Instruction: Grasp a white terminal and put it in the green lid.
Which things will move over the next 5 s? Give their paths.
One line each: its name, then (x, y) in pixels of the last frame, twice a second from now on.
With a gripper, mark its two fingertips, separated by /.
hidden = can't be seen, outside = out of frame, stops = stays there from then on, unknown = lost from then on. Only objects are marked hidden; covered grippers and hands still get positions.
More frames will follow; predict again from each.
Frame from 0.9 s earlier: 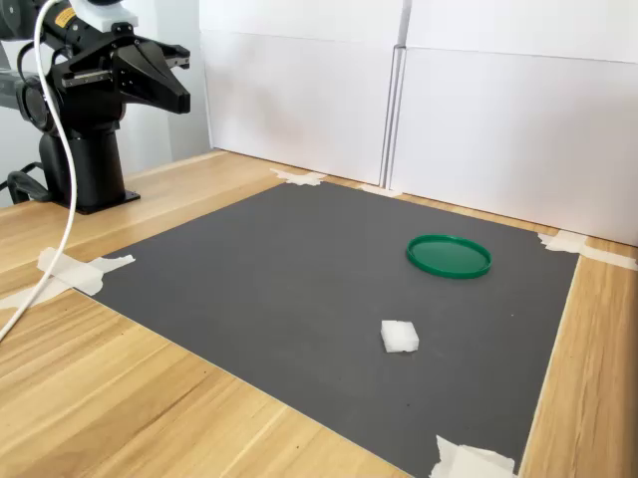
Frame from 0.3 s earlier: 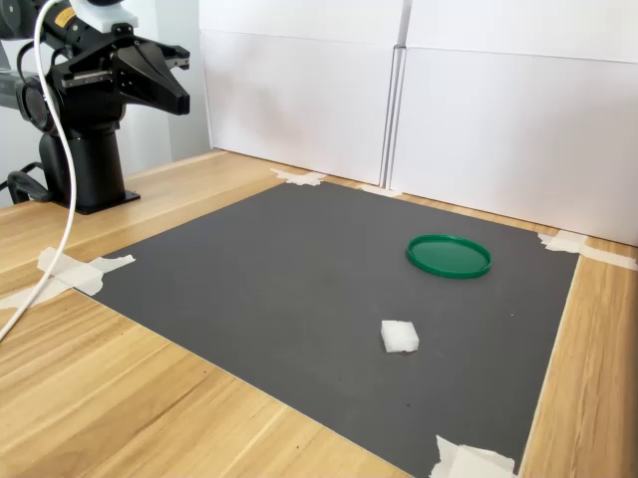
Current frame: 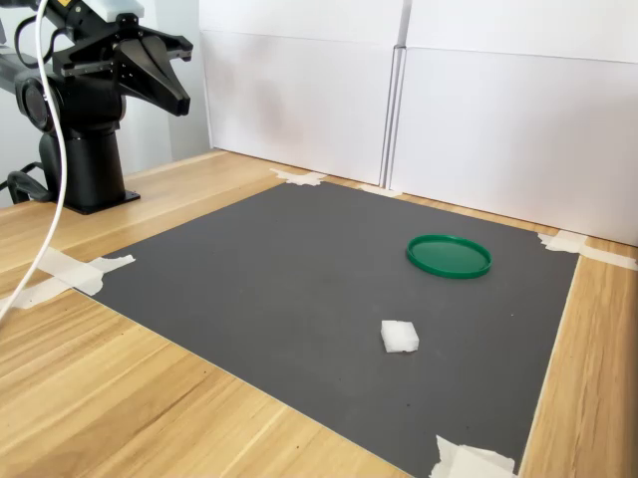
black robot gripper: (182, 108)/(186, 105) (216, 97)/(223, 93) (283, 85)/(290, 81) (325, 117)/(329, 111) (347, 171)/(343, 162) (370, 206)/(352, 183) (393, 244)/(365, 210) (412, 289)/(383, 249) (419, 329)/(391, 284) (418, 351)/(390, 305) (414, 362)/(388, 317)

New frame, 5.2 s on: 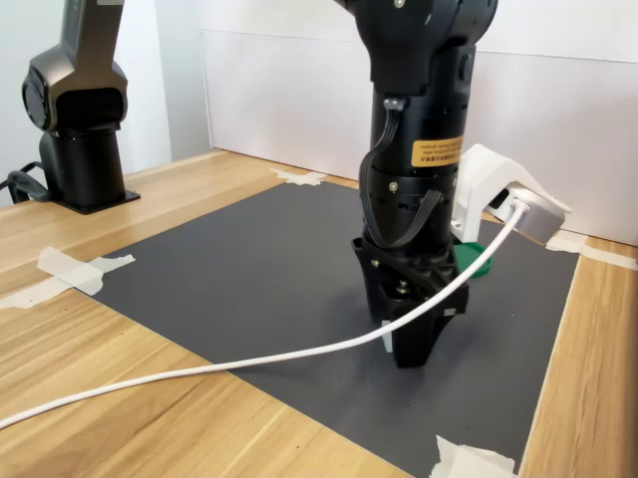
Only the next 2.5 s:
white foam block terminal: (400, 337) (401, 314) (446, 217) (447, 220) (442, 244) (444, 248)
black robot gripper: (411, 363)/(387, 321) (408, 332)/(394, 308) (458, 228)/(436, 214) (458, 230)/(436, 217) (461, 242)/(434, 227) (459, 119)/(438, 106)

